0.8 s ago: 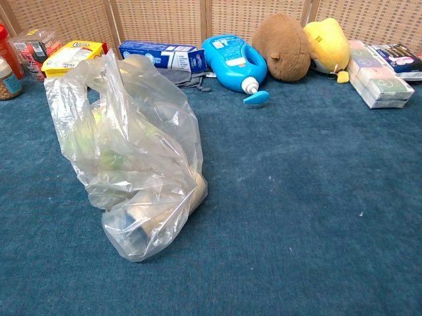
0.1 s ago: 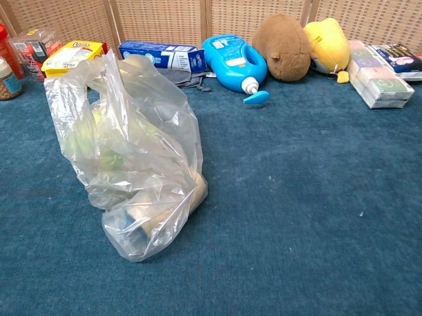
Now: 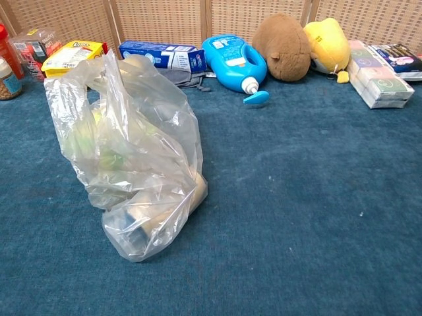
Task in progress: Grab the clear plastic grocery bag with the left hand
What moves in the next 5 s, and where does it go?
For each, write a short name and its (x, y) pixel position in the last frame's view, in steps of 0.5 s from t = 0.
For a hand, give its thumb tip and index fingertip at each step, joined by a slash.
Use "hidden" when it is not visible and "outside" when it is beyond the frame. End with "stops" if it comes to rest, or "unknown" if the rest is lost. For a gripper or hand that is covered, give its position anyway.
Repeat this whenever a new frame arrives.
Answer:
clear plastic grocery bag: (130, 153) (130, 153) (129, 152) (127, 152) (127, 151) (132, 151) (134, 150) (135, 149) (138, 145) (127, 128) (109, 117)
left robot hand: outside outside outside (35, 83)/(60, 106) (62, 55)/(88, 92) (85, 31)/(113, 80) (107, 27)/(135, 79) (129, 14)/(159, 72) (142, 0)/(180, 35) (101, 0)/(132, 0) (57, 0)/(88, 0)

